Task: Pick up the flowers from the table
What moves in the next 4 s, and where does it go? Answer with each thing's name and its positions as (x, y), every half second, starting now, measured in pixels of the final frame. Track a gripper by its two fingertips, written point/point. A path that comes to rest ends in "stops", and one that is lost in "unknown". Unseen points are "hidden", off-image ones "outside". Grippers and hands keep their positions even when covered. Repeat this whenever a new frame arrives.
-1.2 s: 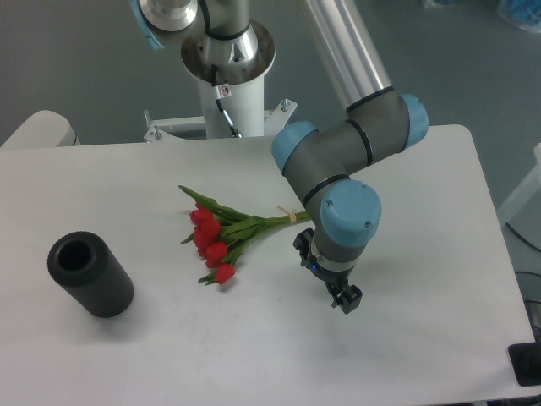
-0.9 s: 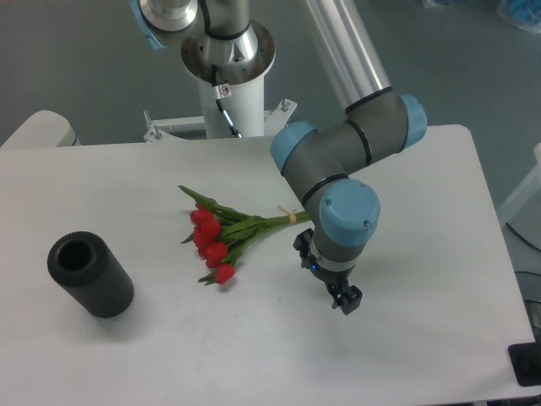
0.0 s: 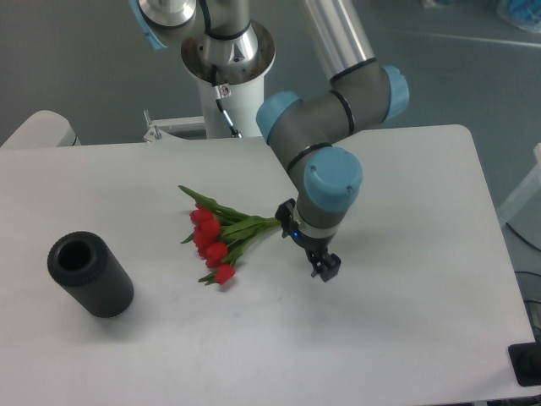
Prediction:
bouquet of red tulips: (243, 230) (243, 230) (243, 230) (243, 229) (245, 231) (252, 238) (270, 255) (288, 276) (306, 298)
gripper: (316, 273)/(289, 236) (293, 249)/(269, 214) (279, 240)/(257, 206) (264, 237)/(246, 208) (257, 230)/(253, 222) (267, 233)/(266, 232) (290, 246)/(289, 245) (308, 272)/(307, 271) (323, 292)/(322, 290)

